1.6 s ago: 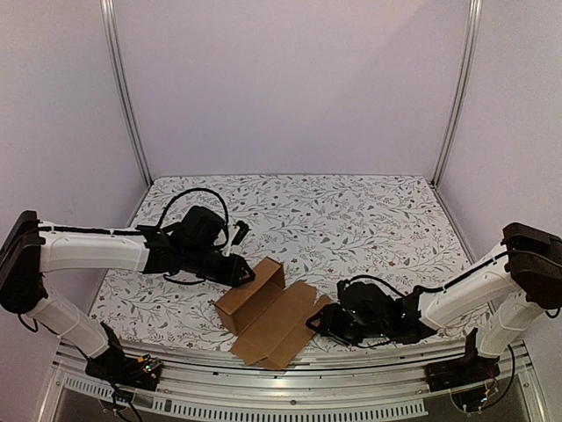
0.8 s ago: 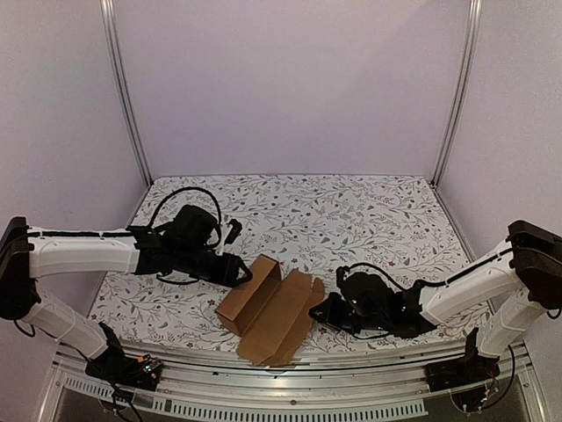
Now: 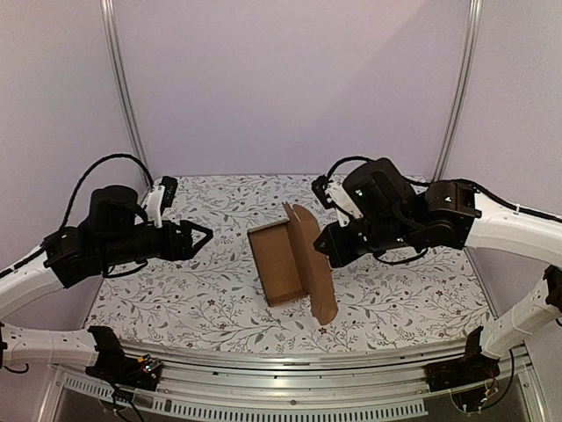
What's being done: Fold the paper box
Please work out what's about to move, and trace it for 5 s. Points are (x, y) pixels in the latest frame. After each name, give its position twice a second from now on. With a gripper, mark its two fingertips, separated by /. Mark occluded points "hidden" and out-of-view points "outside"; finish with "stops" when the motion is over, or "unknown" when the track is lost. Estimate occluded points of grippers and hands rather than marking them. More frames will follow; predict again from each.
brown cardboard box: (292, 263) (308, 269) (324, 276) (320, 277) (313, 284) (313, 289) stops
robot's left gripper: (191, 233)/(212, 234) (193, 234)/(214, 235) (221, 244)/(240, 250) (239, 252)/(254, 269) (257, 262)/(265, 281) (262, 264)/(265, 274) (263, 268)/(266, 277) (263, 273)/(266, 280) (264, 274)/(266, 279) stops
robot's right gripper: (317, 245)/(317, 245) (332, 240)/(332, 240) (316, 245)/(316, 245) (312, 249)/(312, 248) (307, 254)/(307, 254) (306, 254)/(306, 254) (307, 257)/(307, 257) (306, 255)/(306, 255) (306, 256)/(306, 255) (306, 258)/(305, 255) (327, 266)/(325, 247)

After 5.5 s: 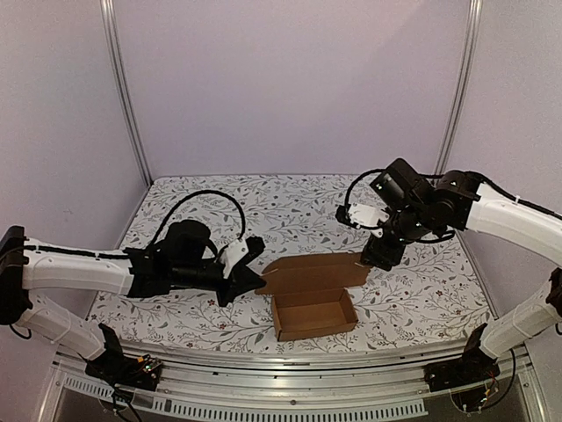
brown cardboard box: (313, 294) (306, 295) (295, 296) (293, 295) (291, 293) (290, 293) (290, 294) (289, 289) (291, 286) (296, 285) (302, 284)
robot's left gripper: (265, 283)/(265, 283) (257, 284)/(257, 284) (243, 287)/(244, 287) (240, 285)/(240, 285) (240, 285)/(240, 285) (239, 284)/(239, 284) (239, 284)/(239, 284) (241, 281)/(241, 281) (249, 270)/(249, 270) (256, 265)/(256, 266) (262, 275)/(262, 275)
robot's right gripper: (363, 261)/(374, 237) (356, 264)/(373, 246) (340, 266)/(356, 252) (338, 277)/(350, 266) (338, 272)/(341, 268) (336, 276)/(342, 270) (338, 278)/(341, 275) (339, 279)/(339, 279) (339, 273)/(340, 273) (338, 270)/(338, 270) (335, 275)/(336, 275)

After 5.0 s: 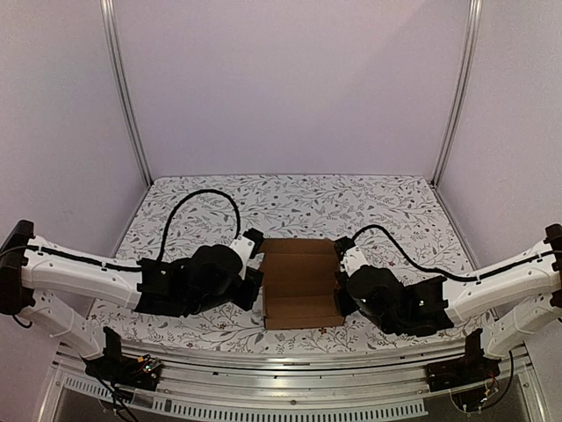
brown cardboard box: (302, 284) (306, 290) (301, 292) (284, 293) (282, 292) (281, 293) (280, 293) stops
robot's left gripper: (262, 275)/(262, 276) (269, 292)/(269, 292) (265, 286)/(271, 290) (239, 274)/(255, 285) (210, 272)/(233, 287) (215, 271)/(230, 281) (225, 278)/(233, 284) (223, 272)/(230, 278) (225, 276)/(231, 280) (230, 279)/(230, 279) (238, 276)/(238, 276)
robot's right gripper: (335, 275)/(335, 275) (332, 273)/(332, 273) (329, 278)/(329, 278) (324, 284)/(325, 284) (324, 286)/(324, 286) (324, 288)/(324, 288) (323, 288)/(323, 287) (322, 288)/(322, 288) (321, 288)/(321, 288) (321, 289)/(321, 289) (315, 290)/(315, 290)

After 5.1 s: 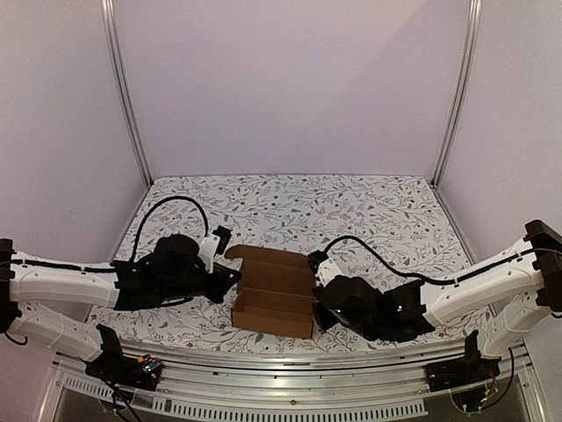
brown cardboard box: (276, 291) (277, 298) (279, 308) (281, 318) (289, 321) (291, 321) (294, 322) (296, 322) (298, 319) (299, 317) (300, 309)
robot's left gripper: (241, 276)/(241, 276) (244, 289)/(244, 289) (244, 300)/(244, 300) (244, 311)/(244, 311) (251, 311)/(251, 311) (251, 310)/(252, 310) (255, 310)/(256, 310) (257, 310)/(257, 310) (259, 310)/(259, 310) (261, 310)/(261, 310) (263, 299)/(264, 299)
robot's right gripper: (313, 291)/(314, 291) (313, 295)/(313, 295) (314, 303)/(314, 303) (312, 321)/(321, 316) (319, 317)/(337, 306) (338, 309)/(356, 296) (349, 315)/(355, 310) (361, 327)/(361, 326) (345, 331)/(346, 331) (339, 328)/(339, 328) (339, 315)/(339, 315)

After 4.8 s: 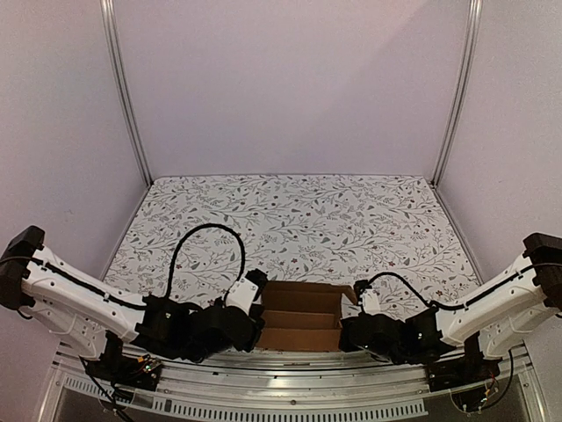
brown cardboard box: (300, 316) (300, 299) (301, 292) (304, 291) (304, 297) (305, 303) (305, 308) (305, 309) (302, 315) (297, 325) (298, 326)
robot's left gripper: (262, 307)/(262, 308) (264, 286)/(264, 286) (268, 279)/(268, 279) (267, 281)/(267, 281) (268, 282)/(268, 283) (270, 288)/(270, 289) (269, 291)/(272, 293) (266, 296)/(278, 306) (256, 292)/(271, 307) (243, 273)/(258, 282) (257, 300)/(269, 308)
robot's right gripper: (339, 322)/(339, 322) (339, 304)/(339, 304) (337, 295)/(337, 295) (355, 289)/(355, 289) (364, 244)/(364, 244) (313, 252)/(313, 251) (302, 271)/(302, 271) (300, 284)/(300, 284) (300, 292)/(300, 292) (296, 301)/(296, 301) (296, 302)/(296, 302)

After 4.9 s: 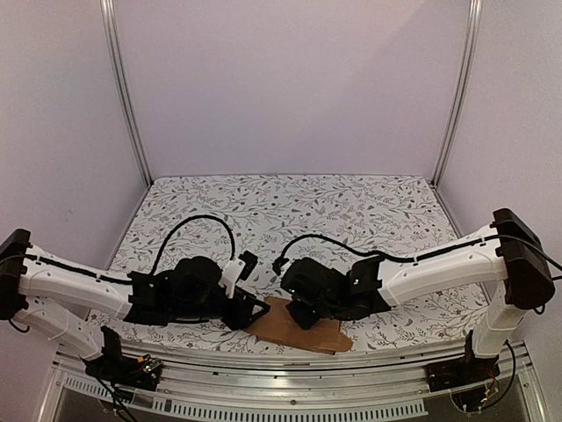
brown cardboard box: (298, 325) (300, 327) (299, 330) (297, 332) (308, 333) (309, 332) (305, 332) (301, 337) (298, 338) (292, 332) (290, 305)
robot's left gripper: (255, 298)/(268, 307) (262, 304)/(274, 312) (265, 309)/(275, 316) (267, 310)/(276, 316) (261, 301)/(273, 309) (253, 290)/(269, 298) (264, 308)/(279, 314) (267, 316)/(278, 319) (266, 316)/(274, 317) (260, 310)/(268, 311) (249, 299)/(258, 298)
robot's right gripper: (296, 302)/(296, 302) (310, 288)/(312, 286) (334, 312)/(335, 312) (324, 329)/(325, 329) (336, 324)/(343, 320) (353, 325)/(374, 317) (346, 326)/(367, 322) (339, 321)/(359, 319) (329, 327)/(345, 329) (325, 317)/(339, 319) (310, 283)/(322, 284)

